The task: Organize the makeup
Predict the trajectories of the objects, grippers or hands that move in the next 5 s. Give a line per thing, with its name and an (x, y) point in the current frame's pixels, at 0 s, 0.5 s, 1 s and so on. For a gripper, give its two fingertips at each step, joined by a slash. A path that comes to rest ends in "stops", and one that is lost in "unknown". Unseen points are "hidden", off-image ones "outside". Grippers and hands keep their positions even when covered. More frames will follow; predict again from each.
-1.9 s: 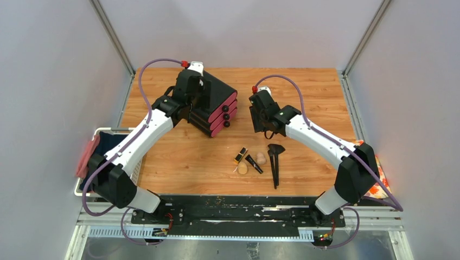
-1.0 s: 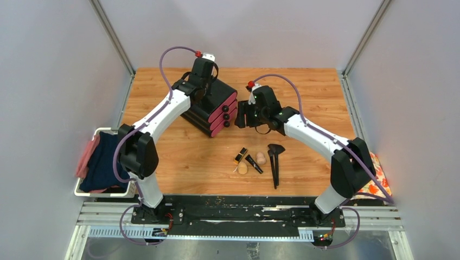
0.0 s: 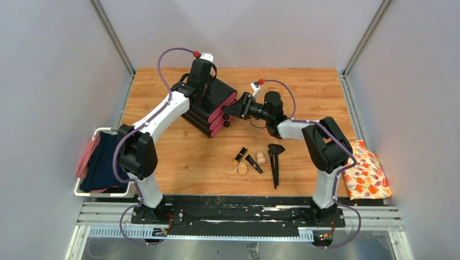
pink drawer with black knob: (218, 105) (218, 105) (223, 110) (226, 112) stops
beige gourd-shaped makeup sponge: (261, 158) (261, 158) (261, 158) (261, 158) (261, 158) (261, 158) (261, 158) (261, 158) (262, 155) (254, 125) (237, 110)
robot's right gripper: (223, 110)/(227, 112) (222, 108)/(224, 109) (227, 114)/(230, 115) (231, 118)/(234, 118) (232, 120)/(239, 121) (247, 120)/(257, 120) (261, 161)/(267, 160) (260, 161)/(267, 160) (262, 158)/(262, 158) (255, 128)/(255, 128) (236, 114)/(236, 114)

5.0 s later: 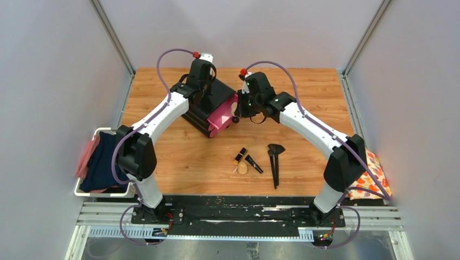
beige gourd-shaped makeup sponge: (236, 108) (231, 105) (226, 103) (226, 104) hidden hidden (225, 103) (226, 106) (225, 111) hidden (227, 103)
robot's right gripper: (236, 114)/(236, 114) (231, 111)/(231, 111) (227, 107)/(227, 107) (226, 110)/(226, 110) (228, 111)/(228, 111) (224, 113)/(234, 110) (225, 107)/(229, 106) (227, 110)/(228, 110) (224, 116)/(232, 113) (223, 107)/(235, 104) (226, 107)/(231, 105)

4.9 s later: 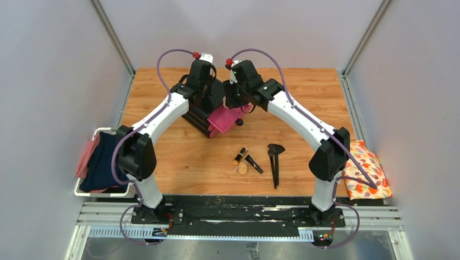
robot's left gripper: (206, 87)/(206, 87) (206, 87)/(206, 87) (205, 88)/(205, 88) (216, 93)/(216, 93) (227, 110)/(227, 110) (230, 107)/(230, 107) (230, 107)/(230, 107) (230, 108)/(230, 108) (229, 108)/(229, 108) (223, 104)/(223, 104) (228, 106)/(228, 106)

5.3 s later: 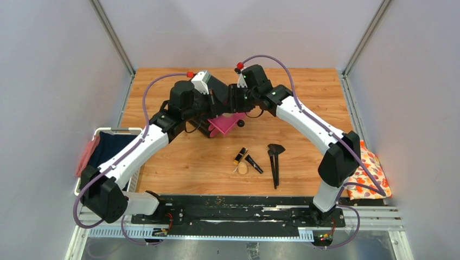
beige gourd-shaped makeup sponge: (228, 113) (230, 116) (234, 118) (223, 115) (227, 121) stops
tan teardrop makeup sponge: (242, 168) (242, 168) (242, 168) (242, 168) (242, 168) (242, 168) (242, 168) (242, 168) (243, 161) (243, 135) (236, 110)
robot's left gripper: (229, 108)/(229, 108) (231, 97)/(231, 97) (237, 103)/(237, 103) (235, 101)/(235, 101) (231, 103)/(231, 103) (224, 98)/(224, 98) (222, 99)/(222, 99) (219, 99)/(219, 99) stops
robot's right gripper: (224, 111)/(230, 110) (227, 114)/(233, 113) (226, 114)/(232, 113) (224, 113)/(230, 112) (228, 115)/(234, 114) (242, 153)/(249, 151) (240, 168)/(246, 166) (241, 168)/(244, 167) (244, 166)/(244, 166) (245, 132)/(245, 132) (237, 106)/(237, 106)

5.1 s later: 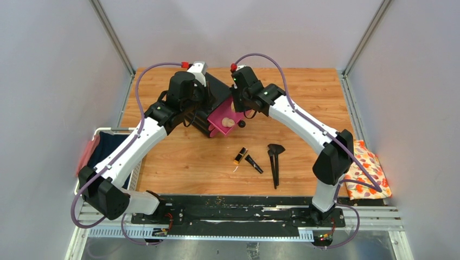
pink drawer with black knob: (229, 115) (229, 115) (229, 115) (229, 115) (229, 115) (228, 114) (226, 113) (221, 109) (217, 107) stops
beige gourd-shaped makeup sponge: (228, 122) (228, 122) (228, 122) (228, 122) (228, 123) (226, 120) (223, 118) (217, 113) (213, 110) stops
tan teardrop makeup sponge: (235, 106) (235, 111) hidden (239, 112) (241, 113) (239, 110) (236, 107) hidden hidden (224, 99) hidden
robot's left gripper: (217, 99)/(217, 99) (216, 99)/(216, 99) (216, 100)/(216, 100) (221, 97)/(221, 97) (225, 98)/(225, 98) (207, 95)/(207, 95) stops
robot's right gripper: (237, 106)/(237, 106) (229, 111)/(242, 108) (228, 106)/(242, 102) (226, 111)/(240, 107) (239, 108)/(245, 108) (248, 117)/(248, 117) (245, 121)/(245, 121) (232, 104)/(232, 104) (225, 107)/(225, 107) (225, 106)/(225, 106) (219, 105)/(219, 105)

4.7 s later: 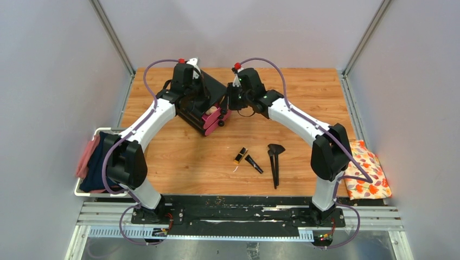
robot's right gripper: (221, 106)/(221, 106) (213, 103)/(213, 103) (213, 111)/(213, 111) (218, 106)/(218, 106) (217, 105)/(217, 105) (224, 109)/(224, 109) (229, 113)/(229, 113) (223, 110)/(223, 110) (228, 119)/(230, 119) (222, 116)/(229, 117) (220, 116)/(225, 117)

